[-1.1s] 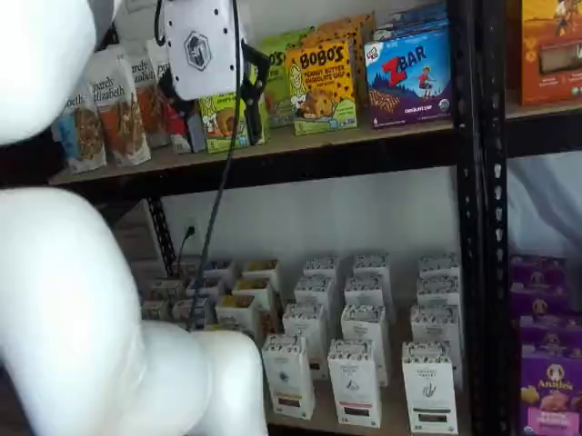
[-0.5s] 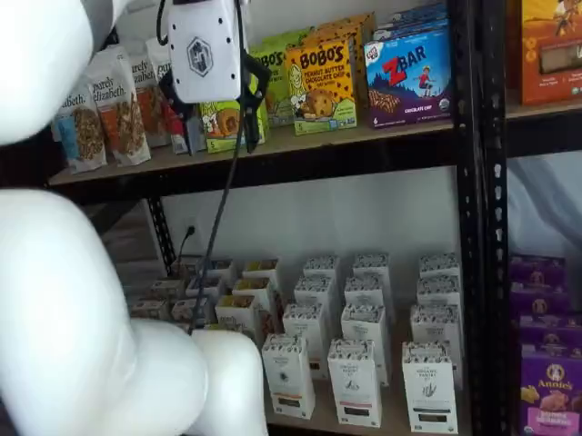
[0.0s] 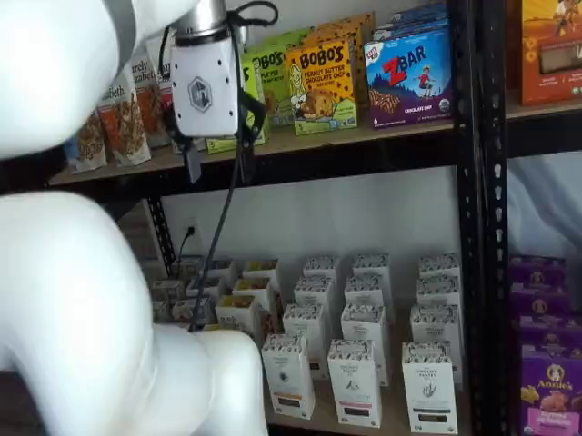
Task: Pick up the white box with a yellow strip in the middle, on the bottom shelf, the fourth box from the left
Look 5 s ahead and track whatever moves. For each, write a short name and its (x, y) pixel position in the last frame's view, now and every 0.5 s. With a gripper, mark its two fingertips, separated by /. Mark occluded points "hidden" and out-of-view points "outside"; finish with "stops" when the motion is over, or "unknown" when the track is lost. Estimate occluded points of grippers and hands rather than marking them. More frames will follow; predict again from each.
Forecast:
gripper: (195, 171)/(246, 172) (201, 212)/(247, 212) (202, 243)/(245, 244) (204, 263)/(243, 264) (221, 273)/(257, 272) (229, 290)/(265, 290) (235, 298)/(269, 299) (237, 304)/(270, 305) (242, 310)/(274, 312) (247, 314)/(278, 316) (252, 319)/(283, 322)

